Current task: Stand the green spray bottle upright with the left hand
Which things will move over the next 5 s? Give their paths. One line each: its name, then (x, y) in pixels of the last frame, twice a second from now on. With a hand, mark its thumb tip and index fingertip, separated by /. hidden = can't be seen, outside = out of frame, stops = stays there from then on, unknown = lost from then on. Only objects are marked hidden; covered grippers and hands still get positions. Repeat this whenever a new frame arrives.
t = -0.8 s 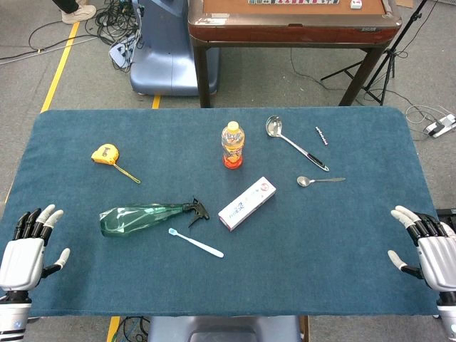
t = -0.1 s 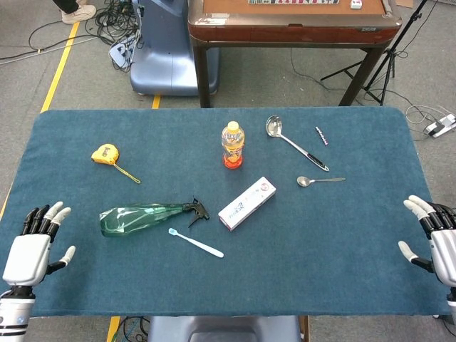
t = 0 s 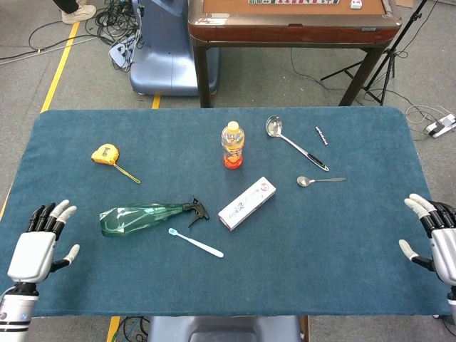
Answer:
green spray bottle: (147, 216) (147, 216) (147, 215) (144, 209) (140, 202) (140, 202) (140, 202) (140, 202) (139, 203) (144, 199) (155, 188)
left robot hand: (77, 246)/(75, 207) (105, 244)/(111, 203) (121, 238)/(133, 198) (117, 223)/(129, 184) (118, 214)/(129, 174) (147, 224)/(163, 190) (156, 221)/(170, 192) (159, 218)/(171, 193) (156, 215)/(165, 192) (156, 210)/(161, 186) (161, 198)/(161, 172)
right robot hand: (400, 241)/(405, 200) (401, 241)/(407, 200) (404, 241)/(409, 200) (405, 242)/(411, 201) stops

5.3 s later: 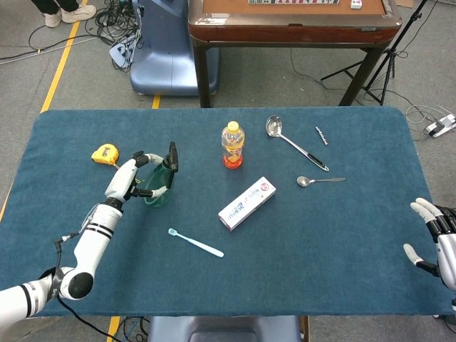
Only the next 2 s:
green spray bottle: (161, 180) (164, 182) (159, 186) (153, 188) (154, 188)
left robot hand: (166, 188)/(164, 161) (168, 189)/(159, 161) (163, 193)/(156, 162) (151, 197)/(147, 162) (142, 201)/(135, 163)

